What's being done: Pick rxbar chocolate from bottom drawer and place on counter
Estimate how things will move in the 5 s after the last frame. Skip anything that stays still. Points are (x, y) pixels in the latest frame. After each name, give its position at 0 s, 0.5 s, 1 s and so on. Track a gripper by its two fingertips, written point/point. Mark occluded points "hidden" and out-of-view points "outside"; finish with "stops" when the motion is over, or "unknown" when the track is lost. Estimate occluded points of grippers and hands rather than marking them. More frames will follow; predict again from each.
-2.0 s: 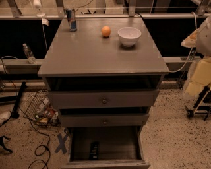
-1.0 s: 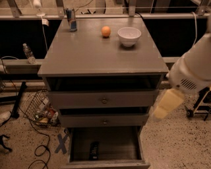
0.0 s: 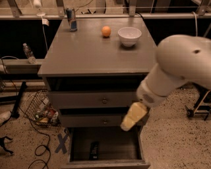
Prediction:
robot gripper: (124, 128)/(140, 96) (100, 136)/(116, 106) (94, 137)/(113, 109) (94, 136)/(115, 110) (92, 135)/(119, 117) (92, 134)/(123, 125) (94, 136)/(125, 130) (93, 137)/(124, 132) (90, 141)/(119, 139) (88, 145)/(116, 144) (88, 146)/(115, 146)

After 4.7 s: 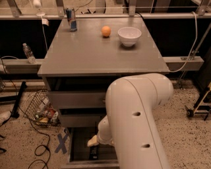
robot gripper: (88, 145)/(116, 145) (87, 146)/(115, 146) (85, 147)/(113, 147) (82, 149)/(110, 149) (81, 152)/(107, 151) (79, 152)/(105, 151) (78, 152)/(103, 151) (78, 152)/(103, 150) (79, 152)/(103, 150) (82, 152)/(101, 150) (88, 152)/(96, 150)

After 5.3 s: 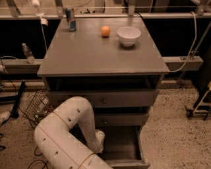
robot gripper: (89, 152)/(97, 150) (90, 151)/(97, 149) (90, 150)/(98, 149) (102, 148)/(108, 146) (108, 147)/(115, 145) (111, 145)/(118, 143) (117, 143)/(123, 141) (120, 143)/(126, 140) (123, 143)/(129, 140) (127, 142)/(133, 139) (132, 138)/(138, 135)

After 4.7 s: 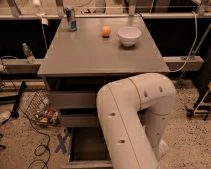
black rxbar chocolate bar: hidden hidden hidden hidden hidden hidden (142, 110) (139, 103) (137, 95) (136, 89) (135, 84)
robot gripper: (129, 141)/(135, 138) (134, 137)/(139, 134) (138, 133)/(144, 130) (142, 128)/(147, 125) (142, 123)/(148, 120) (141, 118)/(147, 114) (138, 111)/(144, 107) (135, 104)/(142, 101) (133, 97)/(140, 93) (132, 91)/(139, 87) (131, 87)/(138, 83)

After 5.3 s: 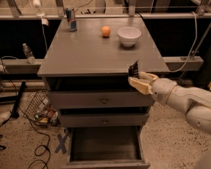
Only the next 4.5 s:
black rxbar chocolate bar: (133, 76) (129, 63) (125, 56) (121, 55) (118, 54) (116, 53) (115, 52) (115, 58) (115, 60) (115, 60)
robot gripper: (129, 80)/(136, 74) (125, 68)/(132, 60) (121, 62)/(128, 53) (118, 60)/(124, 52) (115, 58)/(121, 50) (113, 56)/(118, 49) (112, 56)/(118, 49) (110, 63)/(126, 42) (109, 65)/(129, 40) (118, 61)/(139, 36)

